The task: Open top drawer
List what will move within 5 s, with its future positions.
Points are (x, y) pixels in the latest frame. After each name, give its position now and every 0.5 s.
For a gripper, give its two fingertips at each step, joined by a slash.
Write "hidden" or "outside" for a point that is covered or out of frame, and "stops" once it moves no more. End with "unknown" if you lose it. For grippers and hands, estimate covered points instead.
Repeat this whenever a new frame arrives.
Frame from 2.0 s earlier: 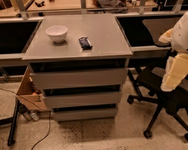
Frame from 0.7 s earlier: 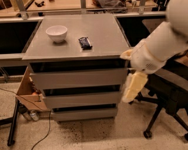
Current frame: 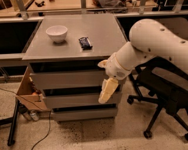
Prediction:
robot gripper: (98, 65)/(101, 102) (94, 65)/(95, 98) (90, 65)/(88, 95) (87, 66)/(84, 93) (87, 68)/(84, 95) (87, 68)/(82, 95) (86, 66)/(79, 94) (83, 64)/(75, 91) (79, 64)/(71, 90) (75, 64)/(67, 89) (73, 65)/(66, 89)

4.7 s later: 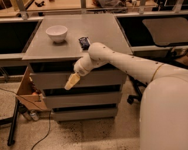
gray top drawer: (79, 76) (79, 76) (79, 77) (79, 78) (79, 79) (79, 81) (79, 83) (79, 86) (78, 89) (78, 92) (78, 94)
robot gripper: (74, 64)/(66, 88) (73, 65)/(66, 89) (72, 68)/(66, 91) (72, 71)/(67, 95) (72, 74)/(69, 98) (72, 77)/(70, 102) (69, 81)/(70, 106) (64, 86)/(69, 111) (59, 93)/(70, 116) (56, 99)/(71, 121) (55, 103)/(73, 124)

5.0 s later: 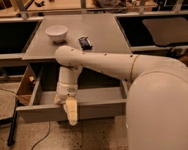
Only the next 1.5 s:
robot gripper: (55, 103)/(73, 124) (61, 96)/(74, 120) (66, 89)/(76, 116) (70, 84)/(77, 114)

